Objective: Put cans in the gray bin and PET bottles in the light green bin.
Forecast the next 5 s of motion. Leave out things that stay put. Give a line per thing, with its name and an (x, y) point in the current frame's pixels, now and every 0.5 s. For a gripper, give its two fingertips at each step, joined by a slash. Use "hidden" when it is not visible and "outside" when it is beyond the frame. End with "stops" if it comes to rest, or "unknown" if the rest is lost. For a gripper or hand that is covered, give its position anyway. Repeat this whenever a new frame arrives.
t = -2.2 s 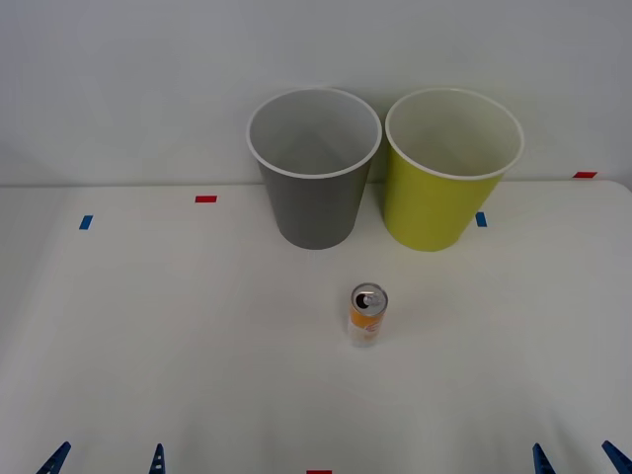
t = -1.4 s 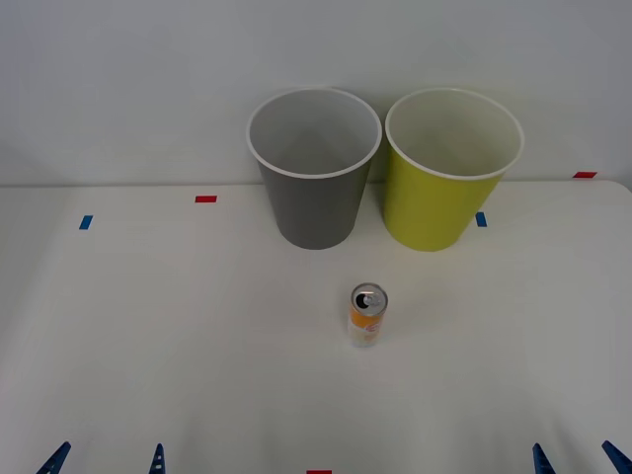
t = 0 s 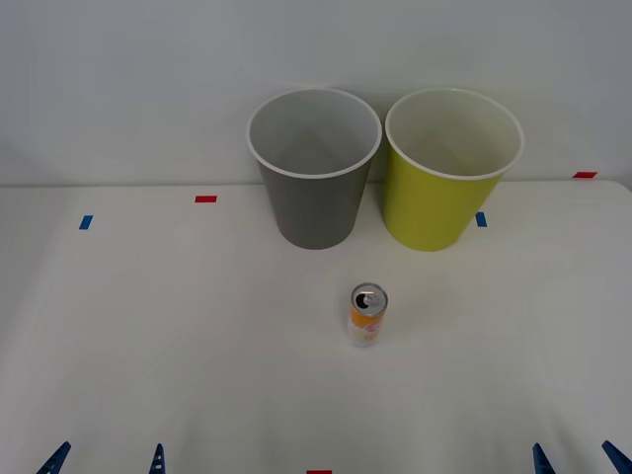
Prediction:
robot's right gripper: (541, 448)/(603, 445) (541, 448)/(603, 445) (528, 436)/(606, 429) (498, 435)/(572, 412) (454, 413)/(523, 382) (409, 374)/(473, 342) (378, 348)/(439, 320) (349, 329)/(408, 300) (333, 318)/(391, 288) (336, 313)/(393, 285) (350, 299)/(377, 286)

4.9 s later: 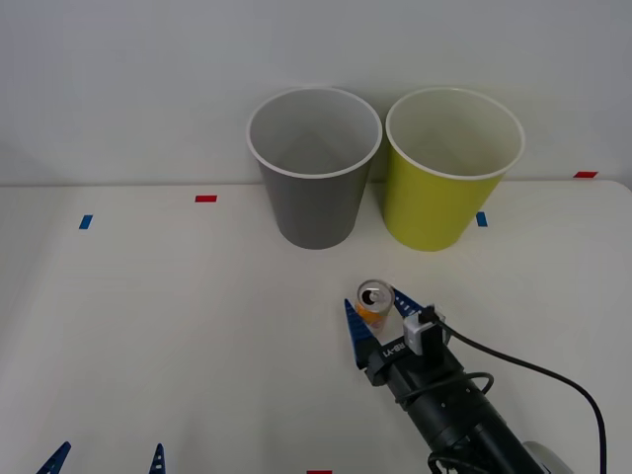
orange and white can: (371, 312) (374, 312) (377, 301) (380, 282) (379, 219) (367, 160) (349, 110) (332, 69) (318, 63) hidden hidden
robot's right gripper: (347, 301)/(380, 285) (363, 291)/(364, 291) (363, 282)/(364, 282) (368, 261)/(370, 261) (367, 187)/(368, 187) (351, 107)/(353, 107) (328, 54)/(330, 54) (319, 35)/(321, 35) (304, 30)/(305, 30) (290, 31)/(316, 28) (291, 40)/(366, 35)

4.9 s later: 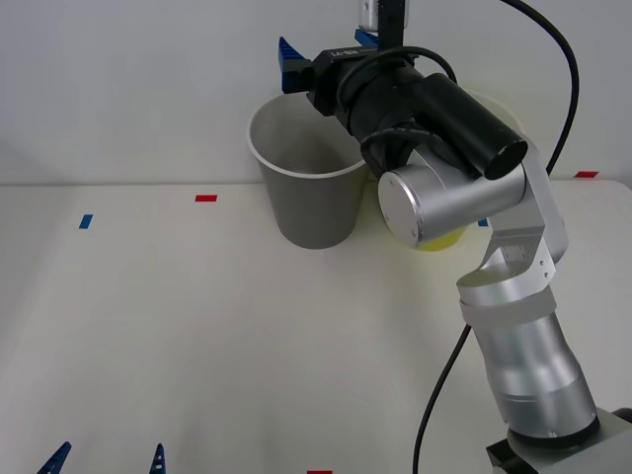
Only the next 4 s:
robot's right gripper: (281, 37)/(350, 31) (336, 87)/(412, 81) (391, 174)/(463, 168) (423, 222)/(498, 211) (436, 246)/(512, 232) (458, 316)/(532, 306) (486, 381)/(564, 372) (500, 415)/(581, 408) (501, 416)/(581, 410)

